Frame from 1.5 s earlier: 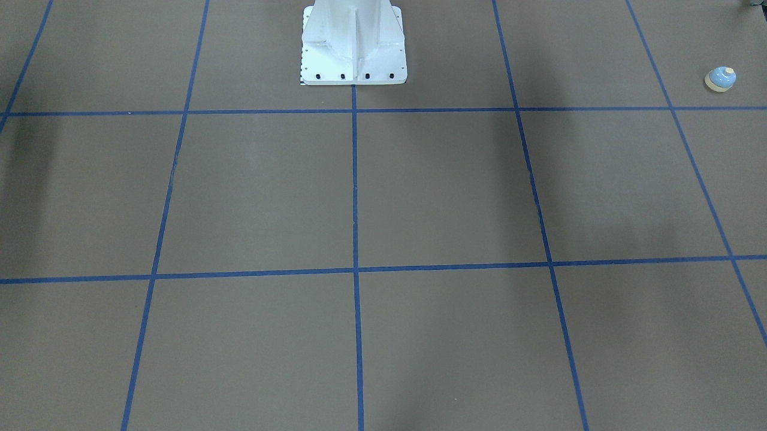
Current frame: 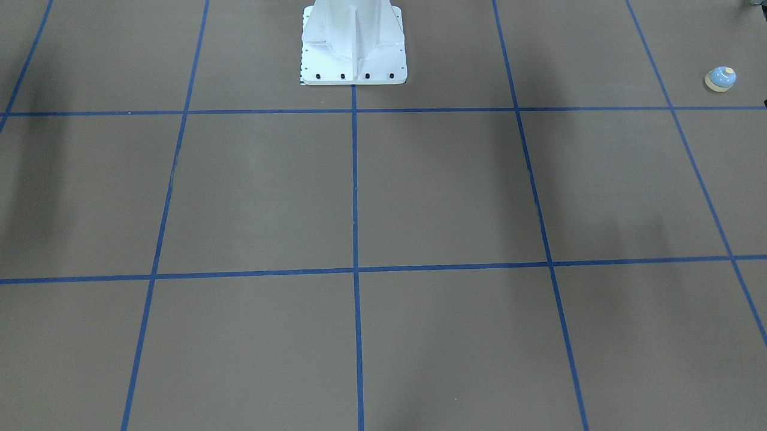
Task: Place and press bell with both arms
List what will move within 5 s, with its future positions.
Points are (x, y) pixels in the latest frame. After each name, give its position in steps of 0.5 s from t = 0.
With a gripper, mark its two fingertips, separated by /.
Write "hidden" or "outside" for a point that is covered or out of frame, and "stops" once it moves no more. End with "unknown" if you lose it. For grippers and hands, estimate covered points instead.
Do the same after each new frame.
robot's left gripper: outside outside/(764, 106) outside/(749, 108) outside/(736, 95) (749, 85)/(718, 85) (747, 78)/(716, 79) (747, 78)/(716, 78) (743, 80)/(712, 80) stops

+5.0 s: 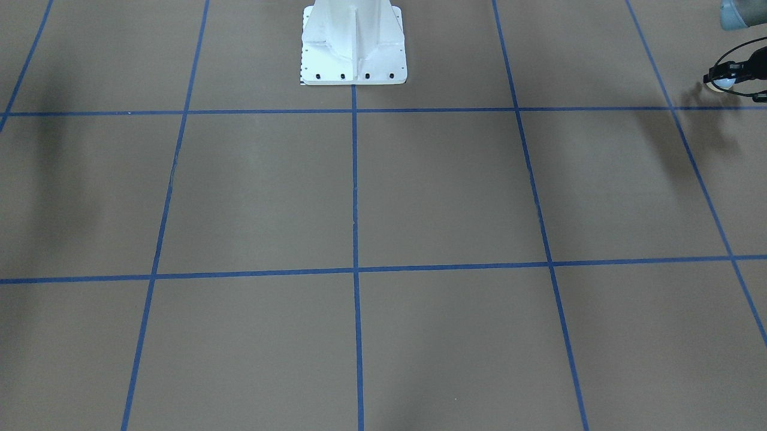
small blue bell: (720, 79) (714, 85) (709, 92) (694, 103) (681, 111) hidden hidden hidden hidden hidden hidden
robot's left gripper: (739, 80)/(709, 79) (732, 81)/(710, 80) (721, 92)/(700, 90) (702, 103)/(677, 102) (628, 136)/(600, 137) (507, 170)/(478, 172) (409, 186)/(379, 190) (379, 190)/(351, 196) (372, 190)/(344, 196) (368, 188)/(340, 194) (370, 187)/(334, 193)

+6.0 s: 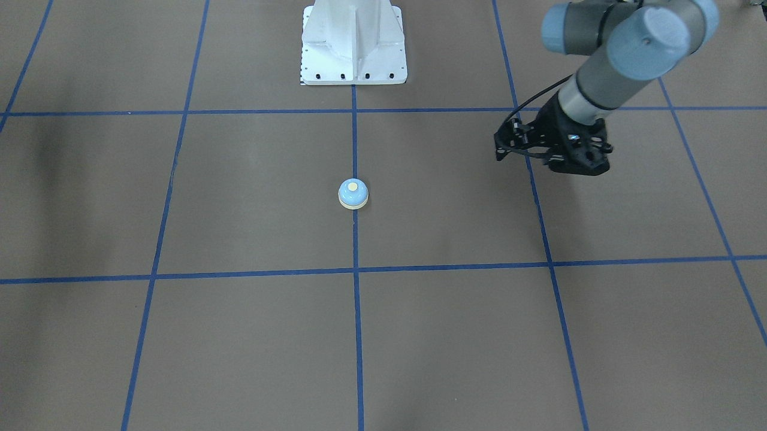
robot's left gripper: (522, 165)/(480, 162) (641, 149)/(598, 141) (692, 136)/(647, 127) stops
robot's right gripper: outside outside (70, 171)/(21, 182) (216, 174)/(174, 177) (307, 174)/(289, 173) (332, 172)/(332, 172) (349, 175)/(349, 175) (357, 189)/(357, 189) (353, 193)/(353, 193) (324, 187)/(324, 187) (177, 183)/(177, 183)

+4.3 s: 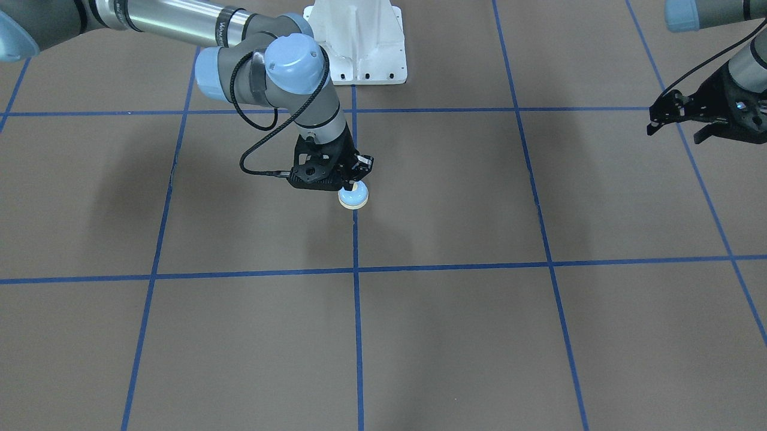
robot's left gripper: (694, 140)/(650, 132) (694, 140)/(650, 132) (694, 139)/(650, 131) (700, 138)/(656, 129) (748, 137)/(701, 125) (760, 137)/(714, 124) stops
robot's right gripper: (351, 189)/(351, 189) (262, 183)/(262, 183) (70, 179)/(70, 179) outside outside outside outside outside outside outside outside

